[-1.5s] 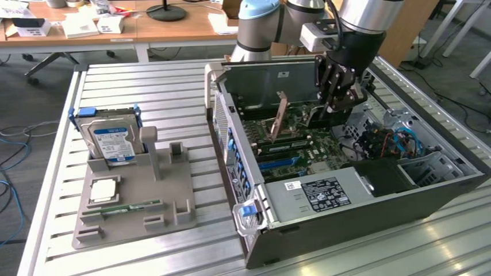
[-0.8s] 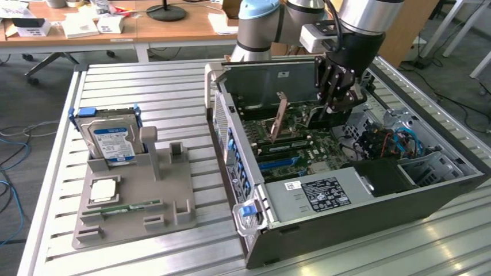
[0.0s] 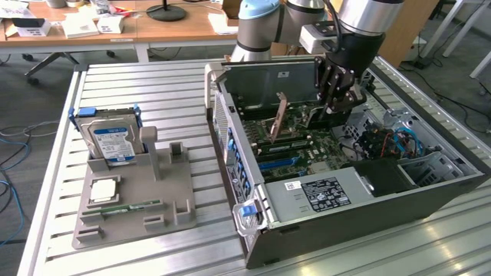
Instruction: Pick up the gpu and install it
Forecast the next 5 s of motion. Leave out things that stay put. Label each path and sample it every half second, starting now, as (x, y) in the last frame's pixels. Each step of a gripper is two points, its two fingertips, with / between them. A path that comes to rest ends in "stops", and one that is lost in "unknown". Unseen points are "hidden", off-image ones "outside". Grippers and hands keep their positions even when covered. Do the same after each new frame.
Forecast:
graphics card with metal bracket: (308, 121) (307, 122) (307, 122) (306, 122) (306, 123) (305, 124) (304, 126) (303, 126) stops
gripper: (319, 113)/(323, 119) (319, 113)/(323, 119) (319, 114)/(323, 120) (318, 114)/(322, 120) (317, 116)/(321, 121) (317, 116)/(320, 122) (316, 118)/(319, 124) (315, 119)/(319, 124) stops

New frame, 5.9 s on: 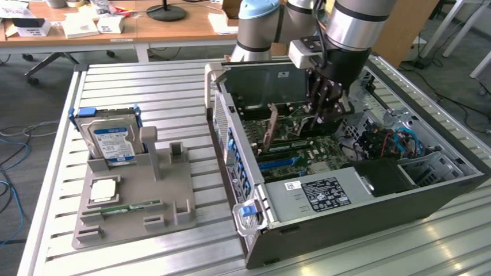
graphics card with metal bracket: (298, 130) (297, 130) (296, 131) (295, 131) (294, 132) (293, 133) (293, 134) (292, 135) stops
gripper: (311, 122)/(315, 127) (309, 122)/(313, 128) (308, 123)/(312, 129) (307, 123)/(311, 129) (306, 124)/(310, 129) (306, 125)/(309, 131) (306, 125)/(309, 131) (305, 127)/(308, 133) stops

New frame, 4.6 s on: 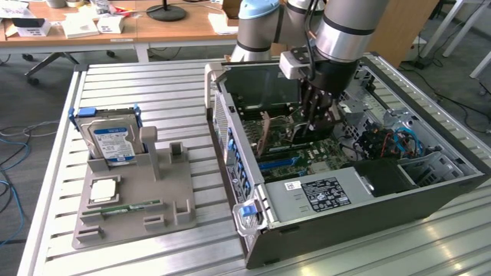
graphics card with metal bracket: (292, 136) (290, 137) (289, 138) (289, 139) (288, 141) (288, 142) (287, 142) (287, 143) (287, 143) stops
gripper: (304, 128)/(307, 134) (302, 128)/(305, 134) (301, 130)/(305, 136) (301, 132)/(304, 138) (300, 133)/(304, 138) (300, 133)/(303, 139) (299, 134)/(302, 140) (298, 136)/(302, 141) stops

